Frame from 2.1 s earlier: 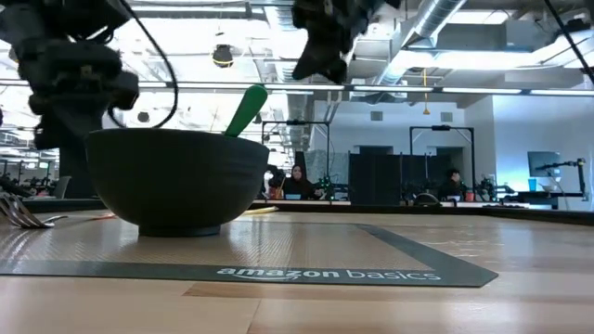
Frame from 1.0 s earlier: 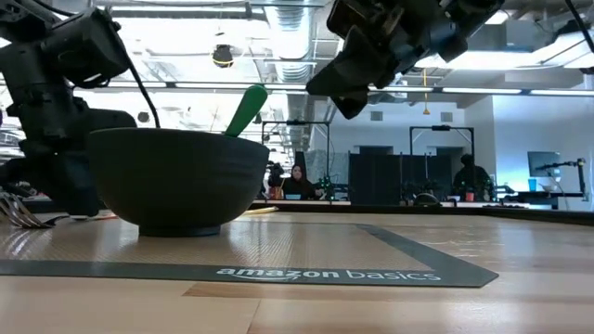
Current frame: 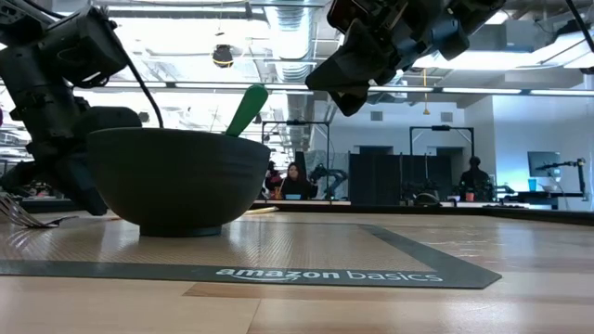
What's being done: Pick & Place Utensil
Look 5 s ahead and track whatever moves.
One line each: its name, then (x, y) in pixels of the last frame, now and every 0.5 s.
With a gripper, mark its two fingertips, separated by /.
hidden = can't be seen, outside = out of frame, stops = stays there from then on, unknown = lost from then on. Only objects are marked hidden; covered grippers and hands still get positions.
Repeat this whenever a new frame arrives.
metal fork with pink handle: (56, 218) (58, 219) (58, 219) (58, 219) (58, 219) (58, 219) (71, 201) (141, 154) (194, 135) (226, 137) (235, 153)
green-handled utensil: (225, 145) (225, 145) (225, 145) (225, 145) (225, 145) (221, 141) (209, 141) (223, 143) stops
robot's left gripper: (100, 215)/(101, 215) (99, 213)/(107, 208) (103, 184)/(113, 176) (91, 149)/(100, 145) (76, 206)/(84, 206) (86, 217)/(94, 217) (101, 210)/(102, 210) (144, 148)/(145, 148) (228, 88)/(229, 88) (245, 117)/(245, 116) (237, 163)/(238, 162)

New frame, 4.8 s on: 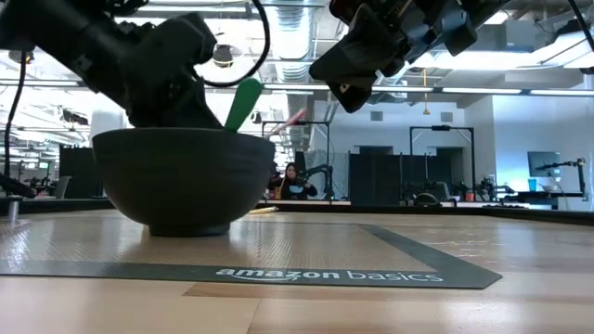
metal fork with pink handle: (234, 151) (237, 155) (241, 161) stops
tan cup: hidden hidden hidden hidden hidden hidden hidden hidden hidden (101, 148) (99, 166)
green-handled utensil: (224, 142) (232, 148) (237, 149) stops
robot's left gripper: (238, 157)/(239, 157) (239, 160)/(240, 159) (243, 127)/(245, 122) (216, 47)/(216, 43) (171, 130)/(172, 129) (168, 158)/(168, 158) (171, 133)/(172, 133) (167, 153)/(168, 152) (170, 151)/(171, 151) (131, 104)/(131, 103) (114, 154)/(113, 154)
robot's right gripper: (310, 73)/(310, 73) (309, 73)/(309, 73) (309, 73)/(309, 73) (294, 65)/(294, 65) (283, 55)/(282, 63) (286, 68)/(286, 77) (287, 71)/(287, 79) (288, 72)/(288, 81) (288, 72)/(288, 81) (283, 71)/(283, 79) (281, 77)/(283, 83)

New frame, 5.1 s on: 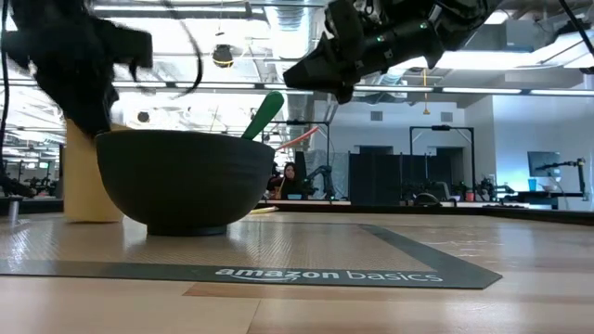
yellow straw: (236, 213) (236, 213) (236, 213) (236, 213) (236, 213) (236, 213) (236, 213) (241, 180) (227, 99) (168, 46) (165, 66)
robot's left gripper: (114, 154)/(112, 154) (142, 84)/(141, 75) (161, 61)/(161, 55) (171, 68)/(174, 63) (200, 74)/(204, 70) (246, 142)/(251, 140) (232, 199)/(238, 200) (231, 213)/(234, 214) (232, 87)/(232, 87) (168, 48)/(168, 48) (156, 79)/(156, 79)
robot's right gripper: (281, 77)/(283, 83) (280, 73)/(282, 80) (264, 61)/(266, 69) (236, 137)/(238, 139) (283, 107)/(282, 111) (323, 54)/(321, 62) (341, 77)/(342, 83) (347, 89)/(346, 95) (349, 86)/(347, 94) (347, 76)/(345, 85) (339, 66)/(337, 75)

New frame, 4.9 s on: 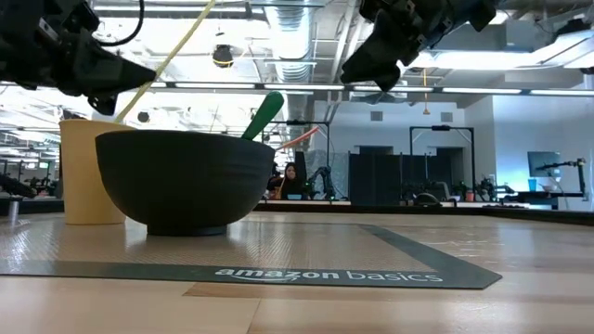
yellow straw: (164, 65) (169, 70) (174, 75) (175, 76) (175, 101) (174, 103) (174, 107) (175, 109) (168, 108) (161, 107) (157, 105)
robot's left gripper: (155, 75)/(155, 75) (155, 97)/(155, 97) (156, 95)/(156, 95) (156, 94)/(156, 93) (157, 96)/(155, 91) (157, 96)/(155, 91) (159, 75)/(159, 75) (160, 59)/(160, 59) (161, 55)/(160, 55) outside outside
robot's right gripper: (342, 71)/(340, 80) (278, 49)/(281, 58) (214, 36)/(215, 41) (212, 38)/(212, 38) (208, 26)/(208, 26) (206, 21)/(206, 21) (247, 42)/(247, 42) (259, 78)/(259, 78) (224, 45)/(224, 45) outside (265, 34)/(265, 34)

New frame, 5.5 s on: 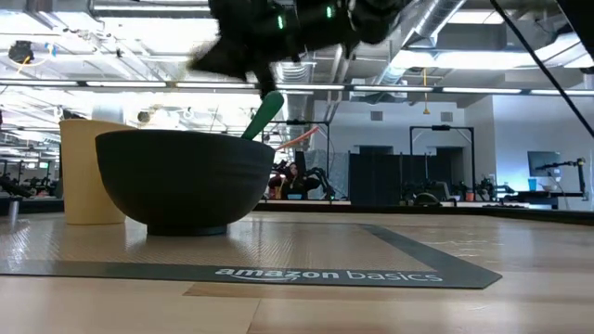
yellow straw: (153, 104) (153, 87) (151, 91) stops
robot's left gripper: outside outside outside outside (156, 29)/(156, 29) (153, 52)/(153, 52) (154, 49)/(154, 49) stops
robot's right gripper: (194, 73)/(194, 73) (209, 19)/(209, 19) outside outside (419, 17)/(419, 17) (442, 57)/(442, 57) (458, 47)/(458, 47) (464, 62)/(464, 62) (456, 92)/(456, 92) stops

